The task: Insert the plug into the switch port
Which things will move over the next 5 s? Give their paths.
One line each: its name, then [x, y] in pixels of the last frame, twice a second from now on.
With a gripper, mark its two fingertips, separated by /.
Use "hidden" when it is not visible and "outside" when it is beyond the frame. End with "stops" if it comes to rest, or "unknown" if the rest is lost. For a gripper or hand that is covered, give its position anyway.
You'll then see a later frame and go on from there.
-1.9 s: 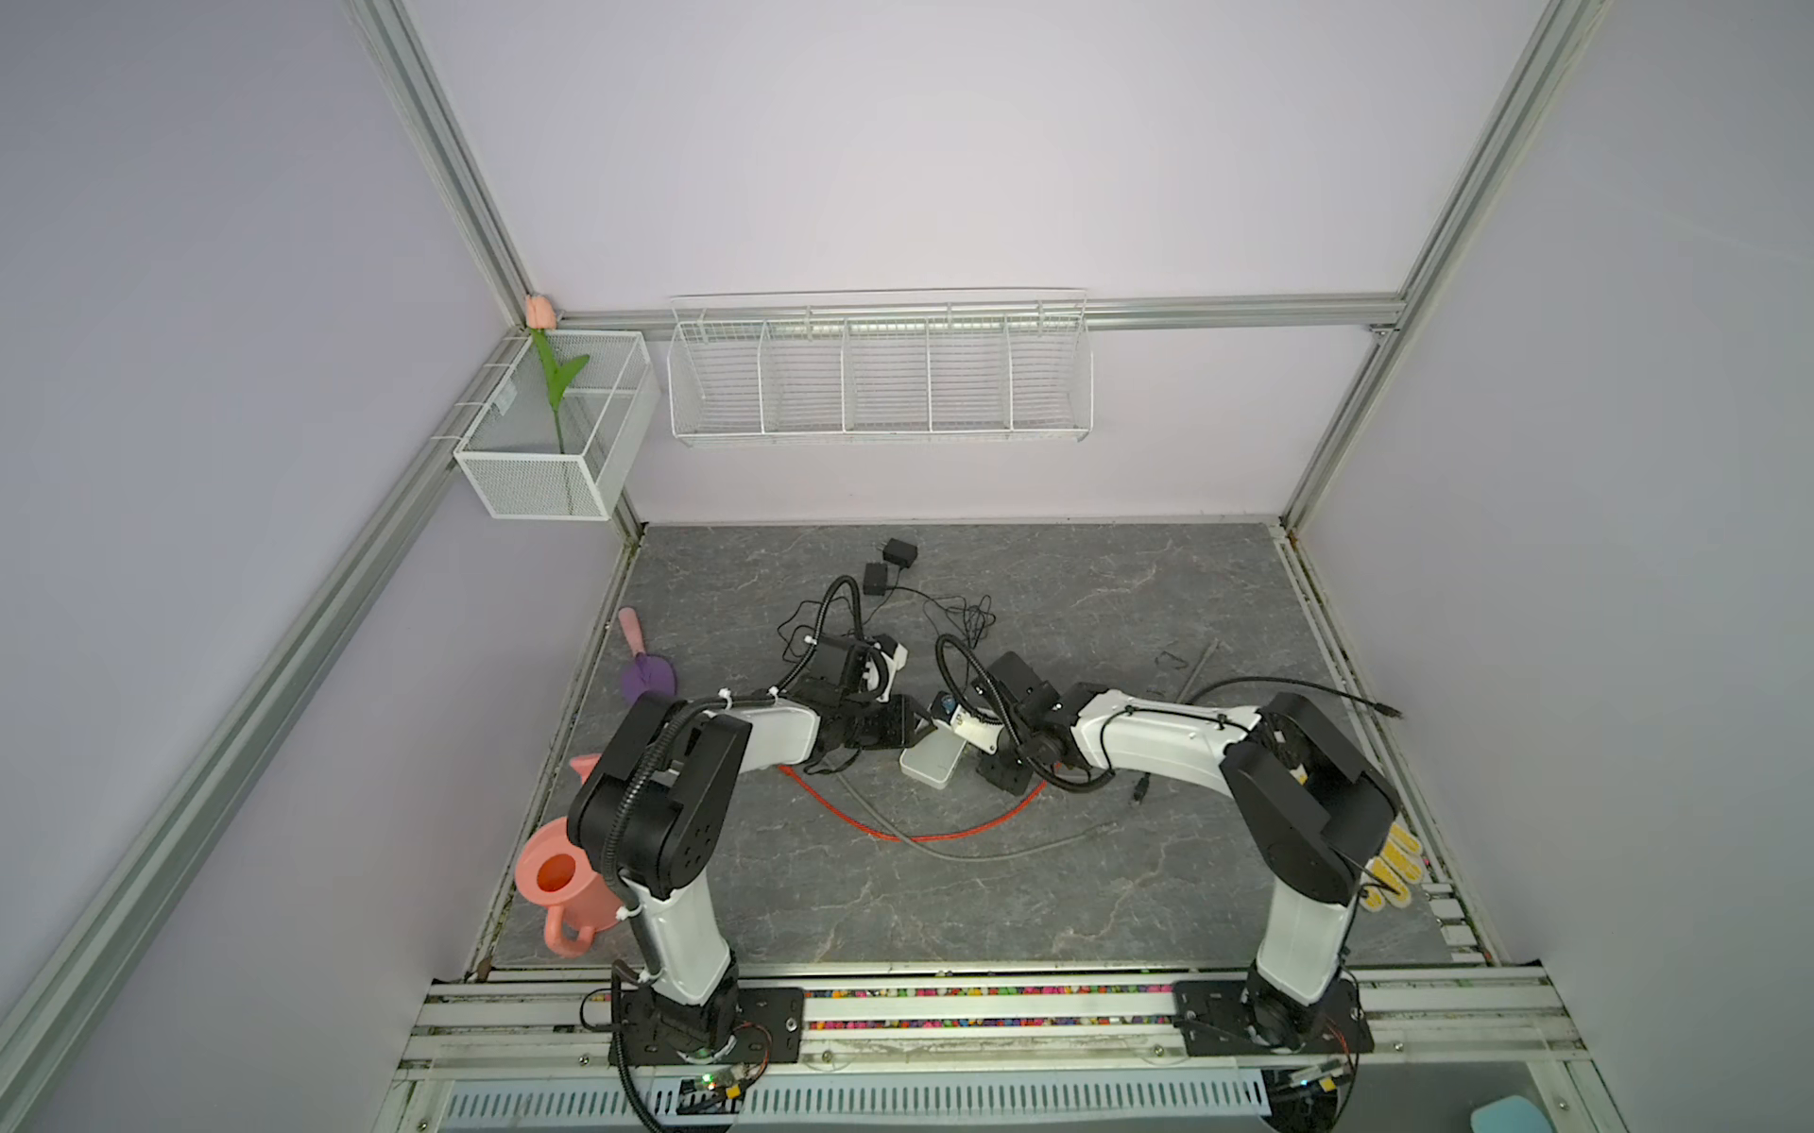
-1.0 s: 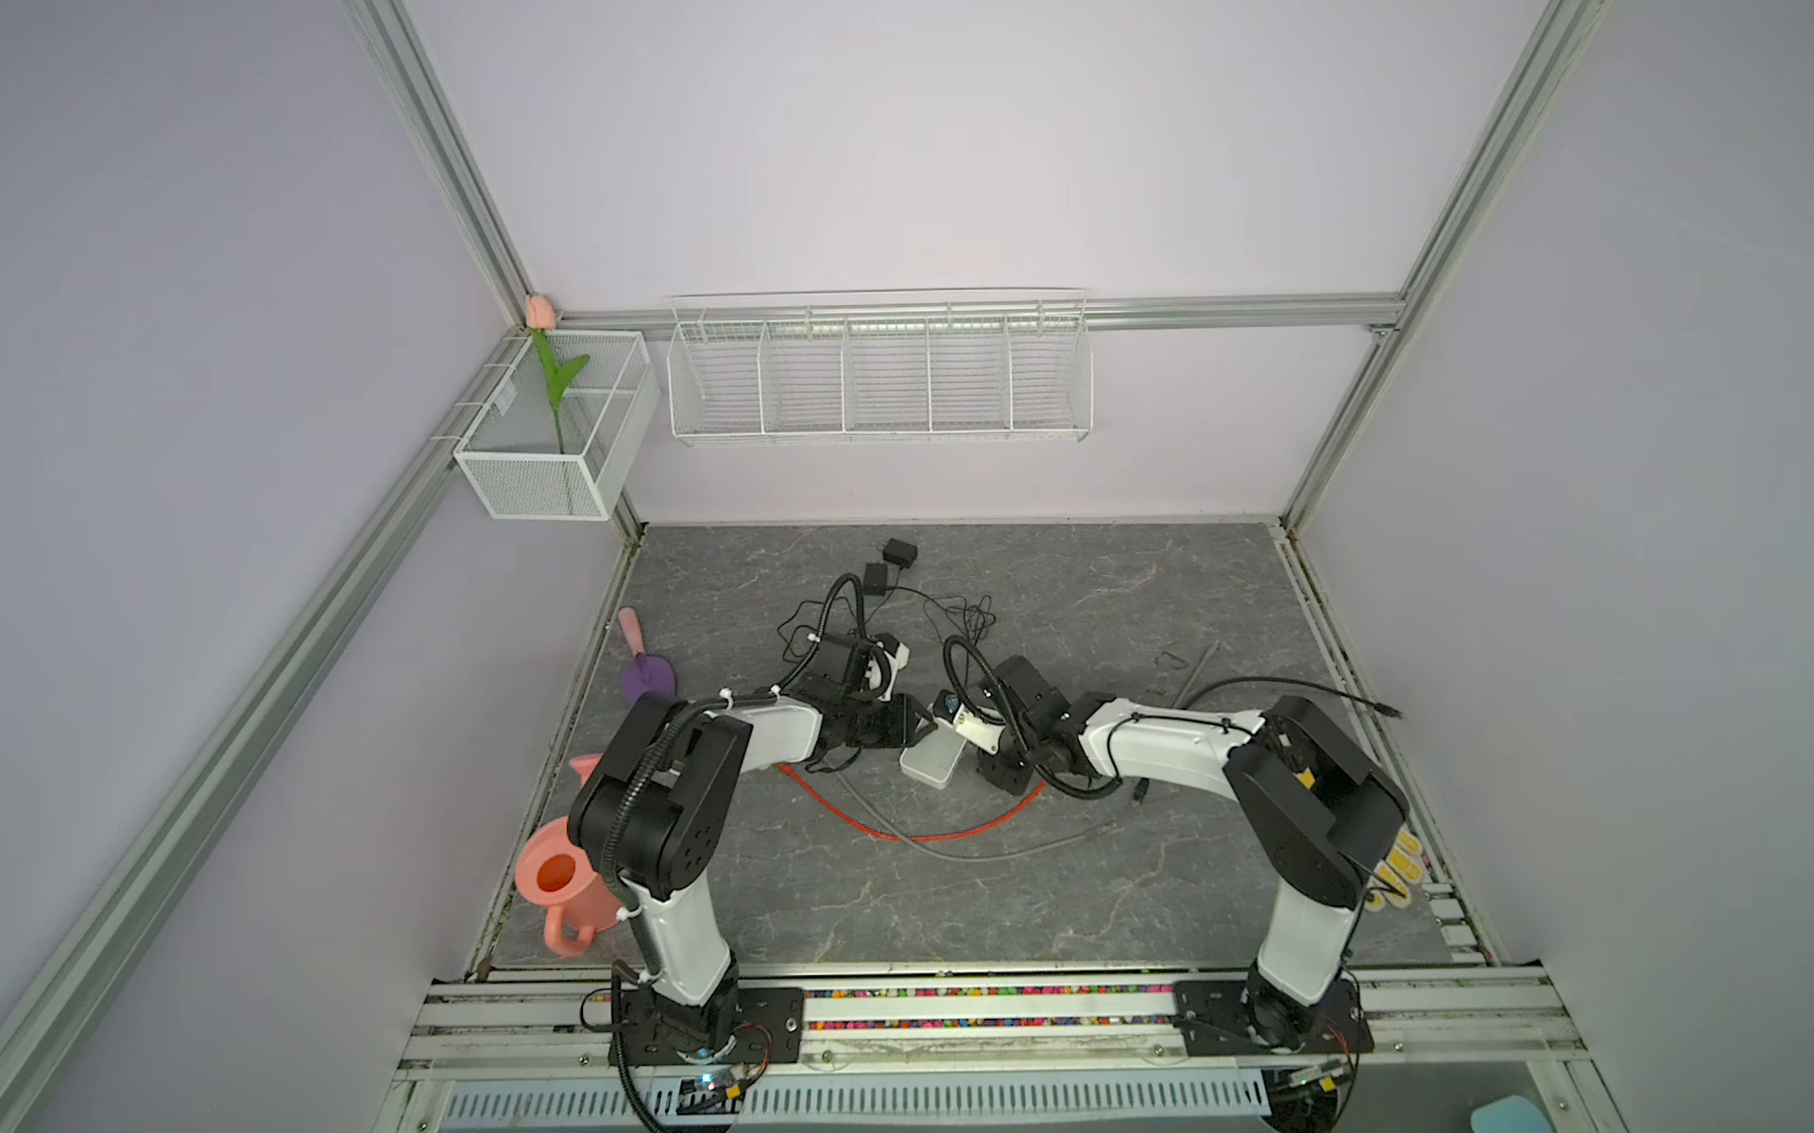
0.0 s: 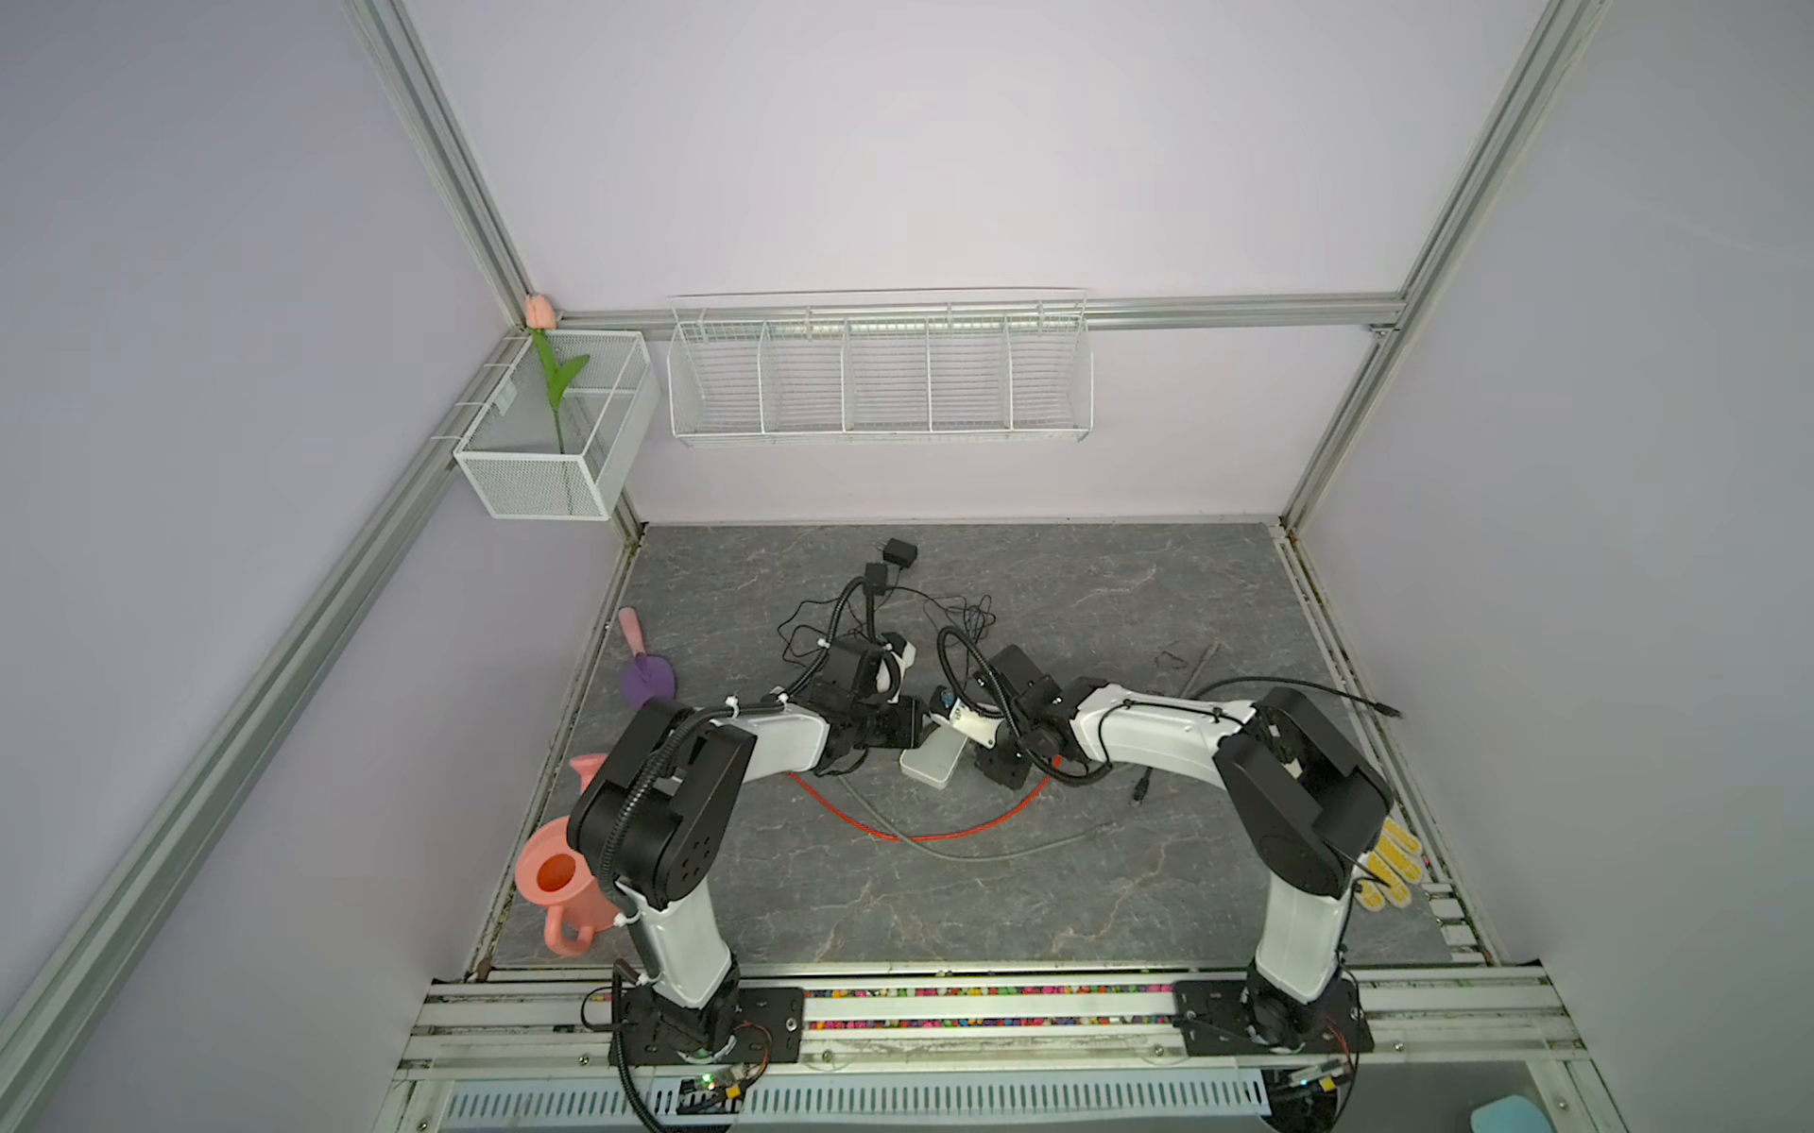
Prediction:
robot's left gripper: [924, 729]/[940, 729] [924, 729]/[940, 730] [925, 727]/[940, 728] [917, 718]/[933, 719] [918, 721]/[933, 721] [881, 728]/[898, 724] [971, 758]/[992, 762] [1035, 771]/[1056, 776] [1037, 782]/[1057, 787] [1039, 753]/[1057, 756] [1026, 718]/[1044, 719]
robot's right gripper: [978, 757]/[980, 751] [977, 757]/[980, 750] [976, 756]/[979, 749] [965, 745]/[968, 739] [948, 724]/[960, 696] [1017, 665]/[1055, 623] [1184, 725]/[1232, 730] [1142, 752]/[1175, 757] [1129, 762]/[1160, 766] [1147, 753]/[1187, 759] [1139, 773]/[1174, 778]

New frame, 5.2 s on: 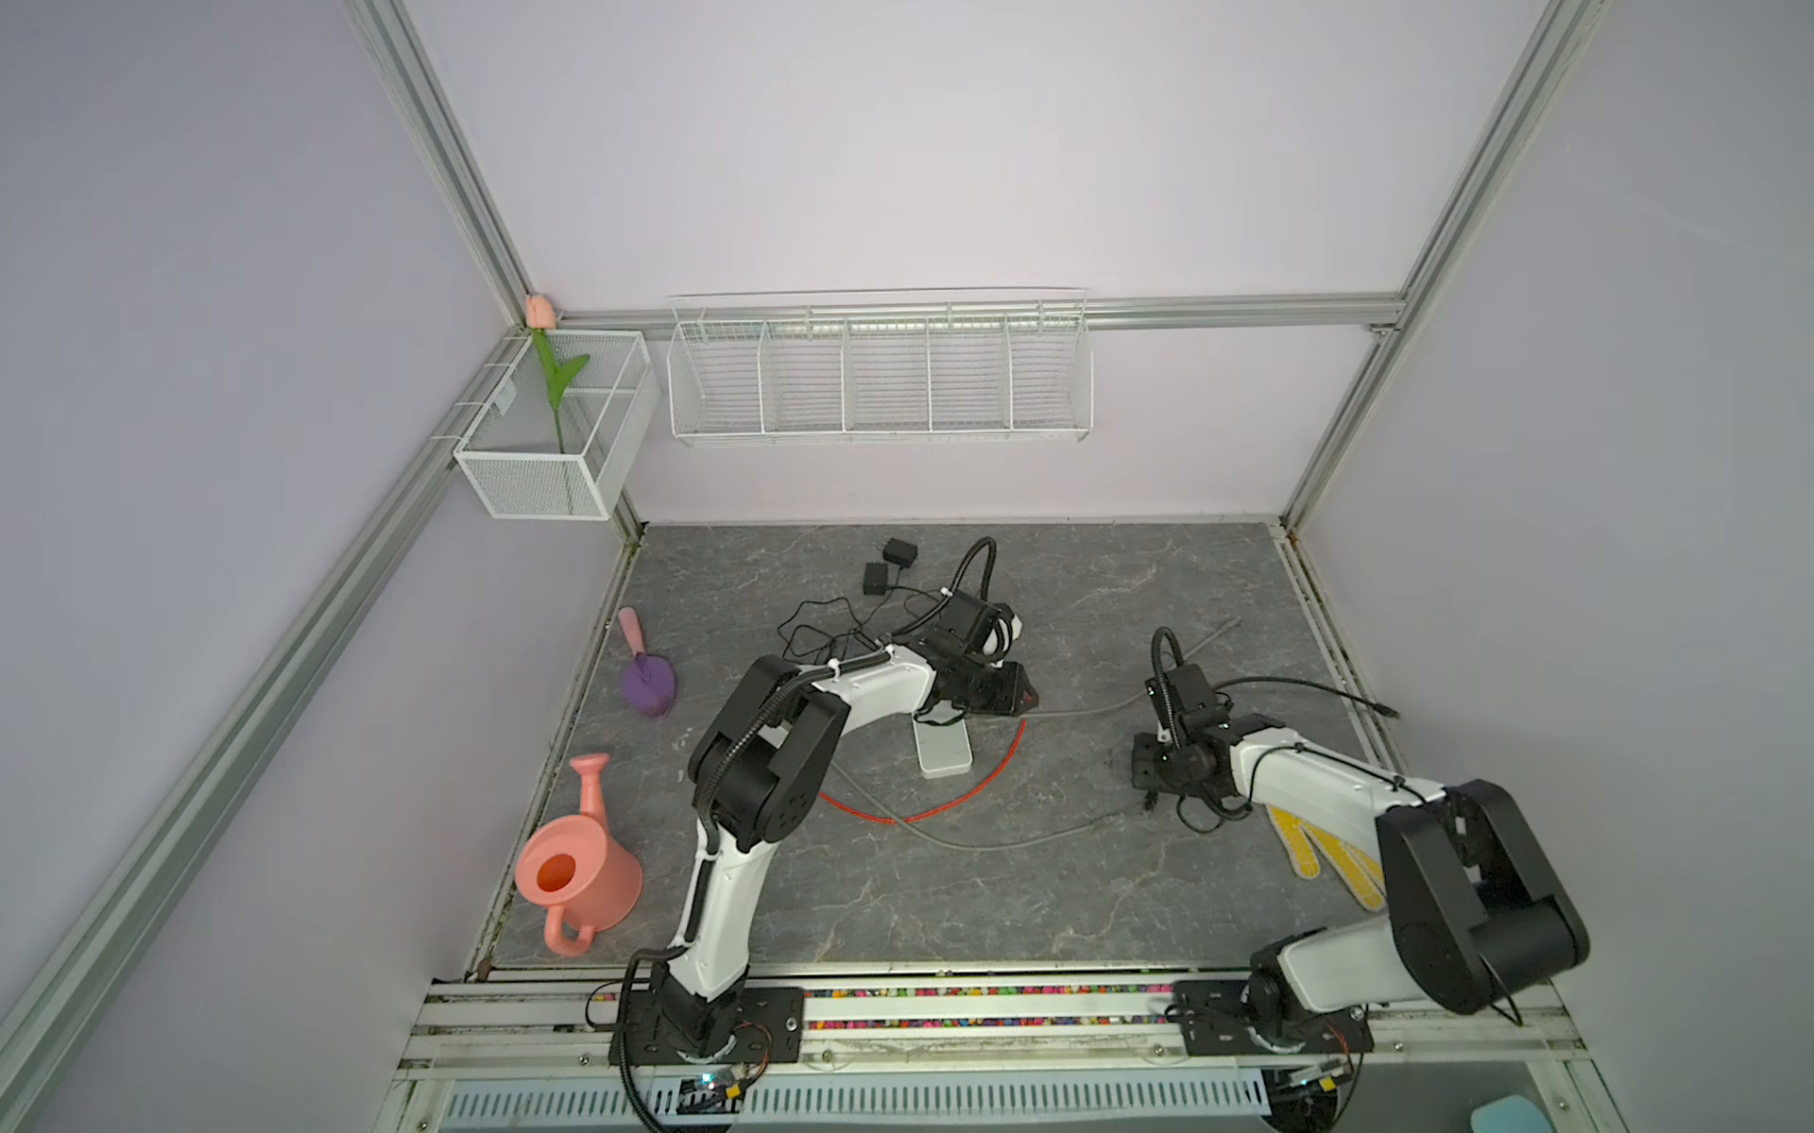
black ethernet cable: [1244, 680] [1241, 681] [1231, 683] [1227, 683] [1227, 683] [1231, 685] [1240, 698] [1211, 718] [1209, 763] [1231, 725] [1162, 656]
robot's left gripper: [1021, 702]/[1039, 703] [1024, 732]/[1047, 738] [1030, 778]/[1058, 792] [1085, 758]/[1116, 777] [1095, 783]/[1127, 806] [1107, 785]/[1131, 803] [1115, 798]/[1121, 803] [1073, 750]/[1078, 753] [1066, 804]/[1070, 804] [1084, 782]/[1086, 780] [1090, 739]/[1090, 736]
robot's right gripper: [1136, 769]/[1169, 773] [1134, 766]/[1144, 768] [1125, 733]/[1142, 738] [1171, 734]/[1211, 749] [1200, 734]/[1241, 751] [1212, 736]/[1252, 753] [1220, 738]/[1260, 753] [1175, 713]/[1219, 704] [1087, 785]/[1112, 728] [1118, 816]/[1123, 757] [1127, 775]/[1135, 721]

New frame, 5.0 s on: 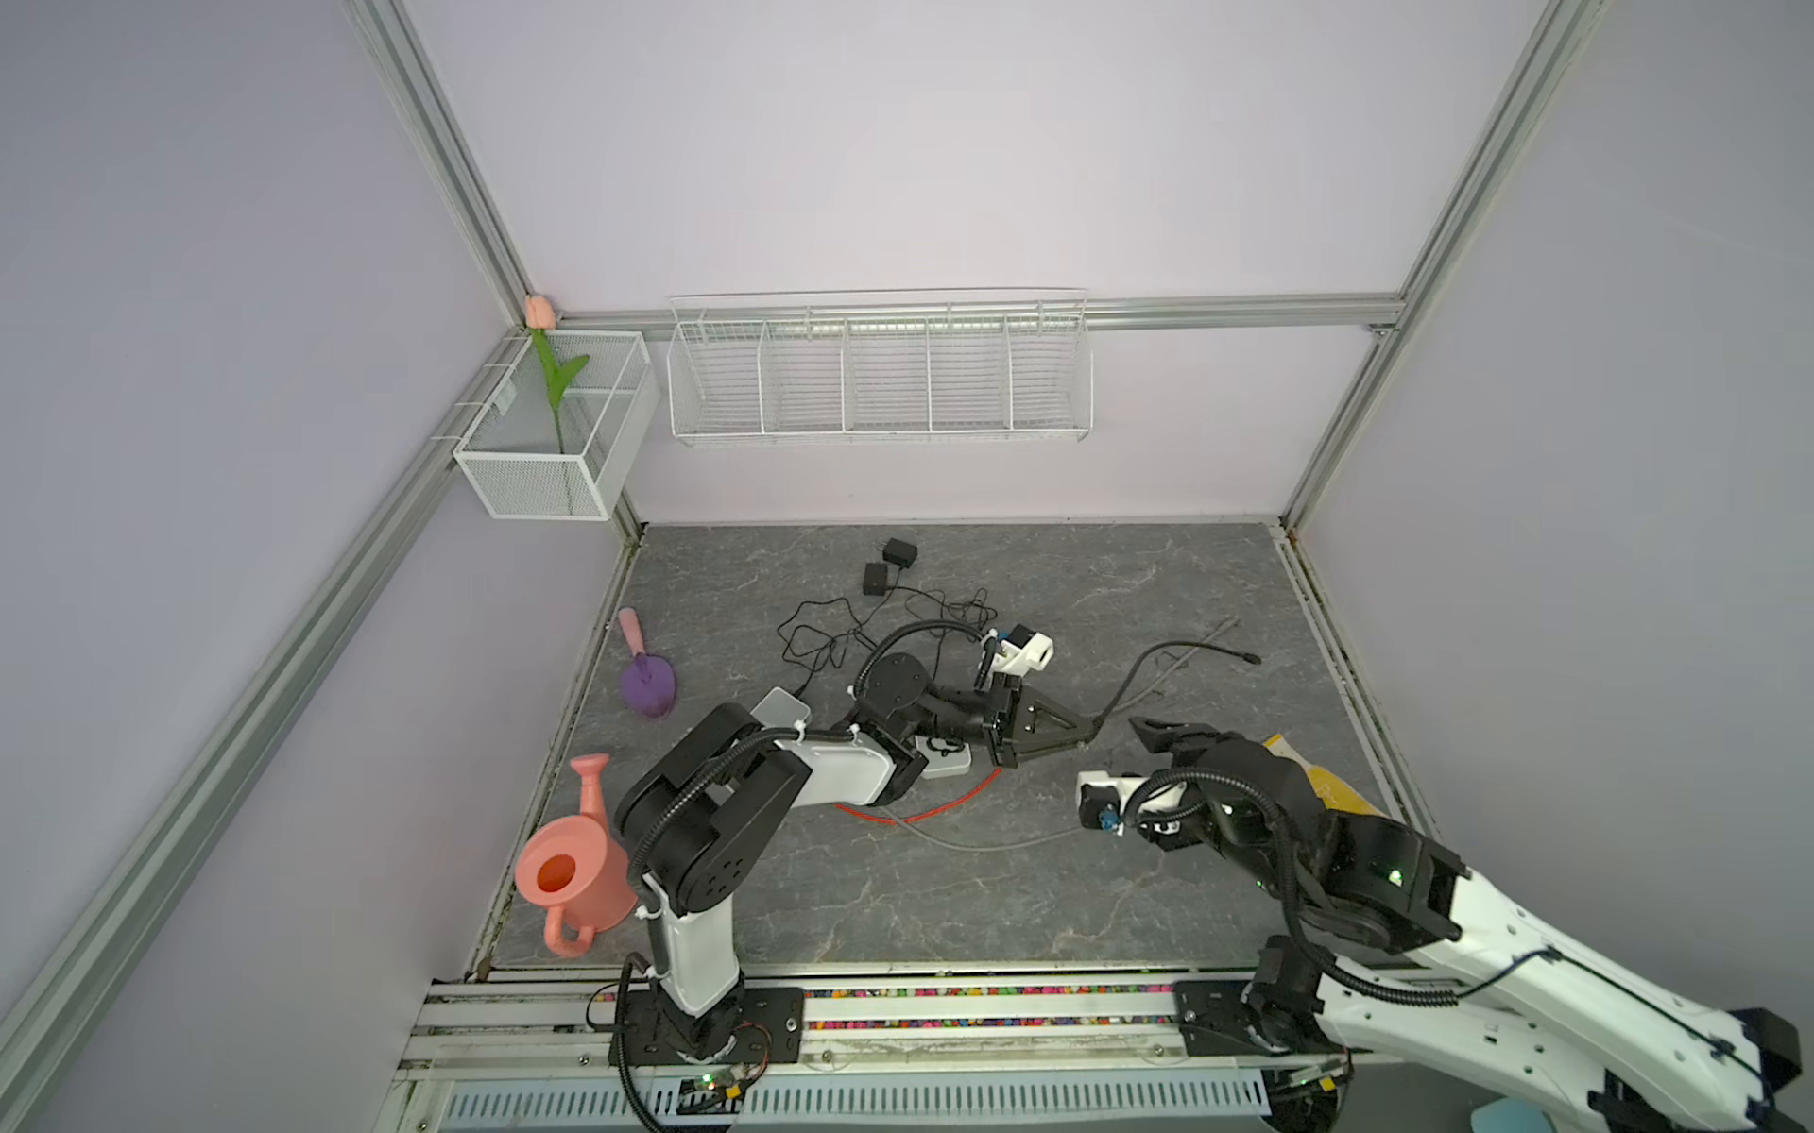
black ethernet cable: [1156, 651] [1153, 667] [1150, 695] [1149, 744] [1166, 770] [1163, 776] [1157, 781] [1150, 785] [1141, 788] [1144, 803] [1148, 813]
robot's left gripper: [1089, 739]/[1089, 736] [1078, 752]/[1078, 748] [1078, 754]/[1078, 750] [1006, 652]/[1016, 643] [988, 720]/[1006, 721] [1005, 731]/[1020, 731] [1007, 739]/[1024, 737] [1009, 741]/[1026, 736] [1008, 756]/[1024, 752] [943, 738]/[960, 736] [923, 735]/[942, 733]
robot's right gripper: [1127, 772]/[1134, 719] [1096, 747]/[1098, 702] [1089, 735]/[1088, 726] [1088, 726]/[1088, 716] [1080, 749]/[1081, 741] [1070, 752]/[1072, 744] [1059, 757]/[1062, 749] [1059, 761]/[1063, 749] [1037, 762]/[1040, 754] [1016, 790]/[1028, 764] [1025, 812]/[1037, 780]

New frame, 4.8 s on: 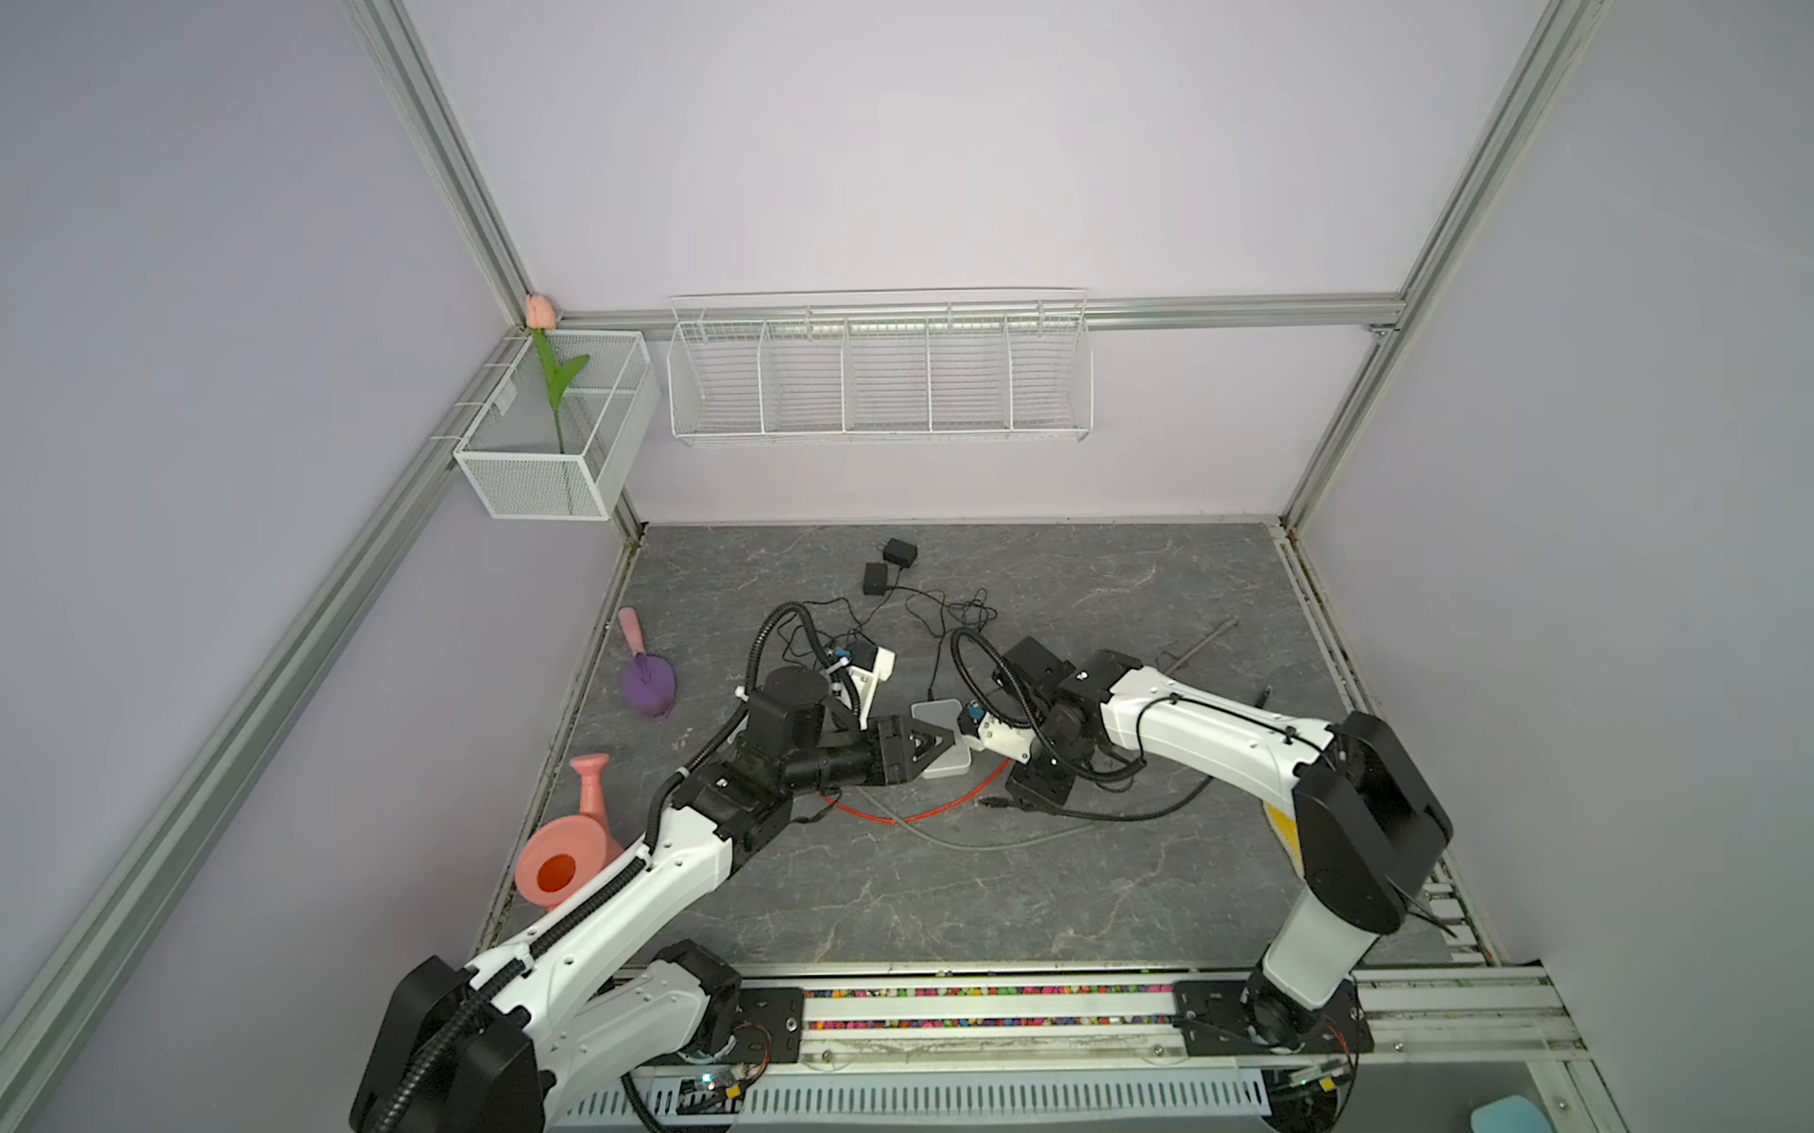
black ethernet cable: [1148, 813] [1148, 813] [1148, 813] [1134, 804] [1128, 802] [1125, 802] [1124, 800] [1116, 792] [1109, 785] [1105, 778] [1109, 765]
robot's left gripper: [932, 739]/[950, 737] [918, 744]/[936, 742] [913, 758]/[930, 756] [942, 754]/[956, 748] [966, 758]/[979, 752] [972, 751]/[977, 748] [975, 749]/[977, 748] [975, 748]/[977, 747] [975, 747]/[977, 746] [973, 748]/[978, 745] [941, 757]/[969, 750]
robot's right gripper: [1023, 807]/[1037, 776] [1022, 826]/[1033, 796] [1021, 791]/[1022, 787] [1017, 766]/[1019, 761] [1015, 762]/[1017, 757] [1011, 767]/[1013, 762] [1021, 777]/[1039, 731] [1003, 784]/[1014, 743] [997, 777]/[1004, 747] [1003, 761]/[1004, 756] [1047, 703]/[1049, 699]

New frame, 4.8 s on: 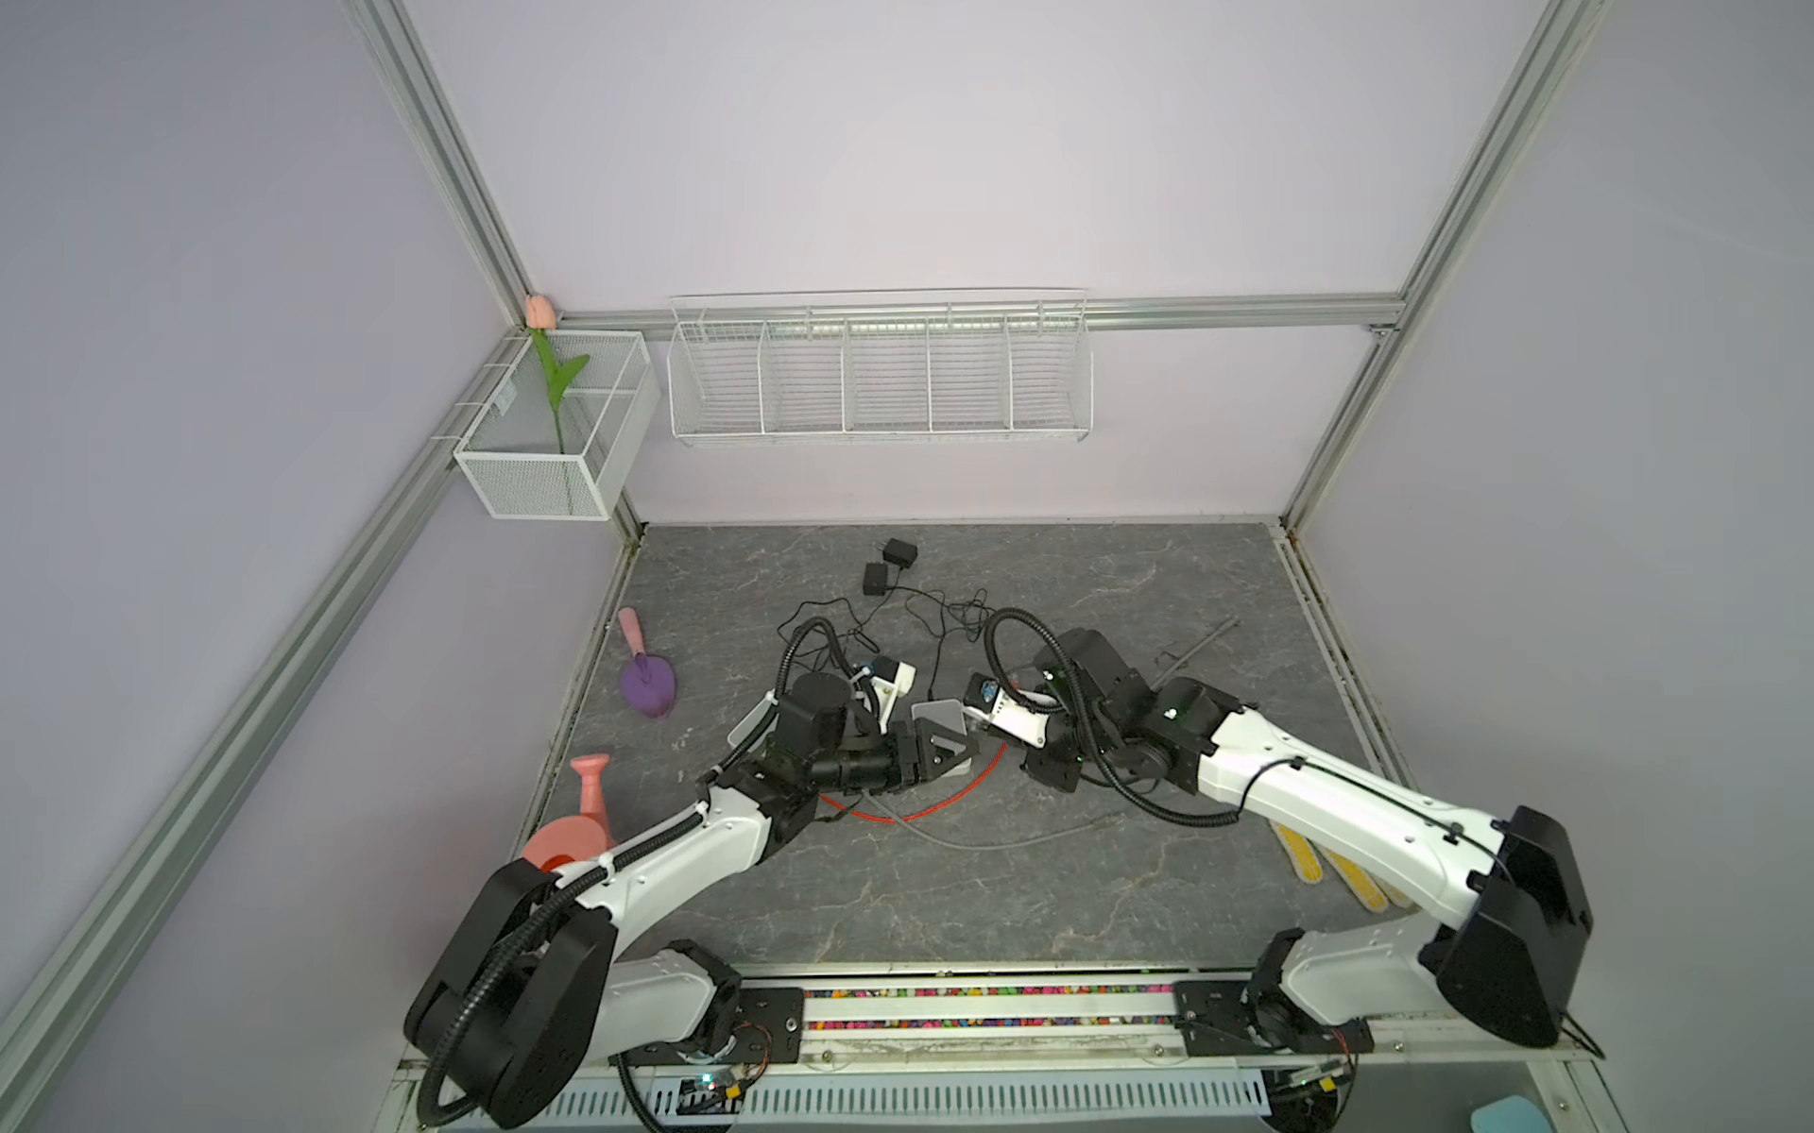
small white network switch: [941, 739] [941, 730] [940, 719] [934, 704] stops
black ethernet cable: [1105, 773] [1115, 753] [1123, 739] [1128, 751] stops
robot's left gripper: [953, 758]/[975, 747] [943, 779]/[975, 771] [927, 753]/[956, 741] [899, 726]/[926, 712] [888, 692]/[907, 680] [903, 703]/[917, 694] stops
robot's right gripper: [1011, 740]/[1012, 736] [1061, 676]/[1063, 672] [1055, 690]/[1057, 686] [1021, 731]/[1022, 728] [996, 733]/[996, 729] stops

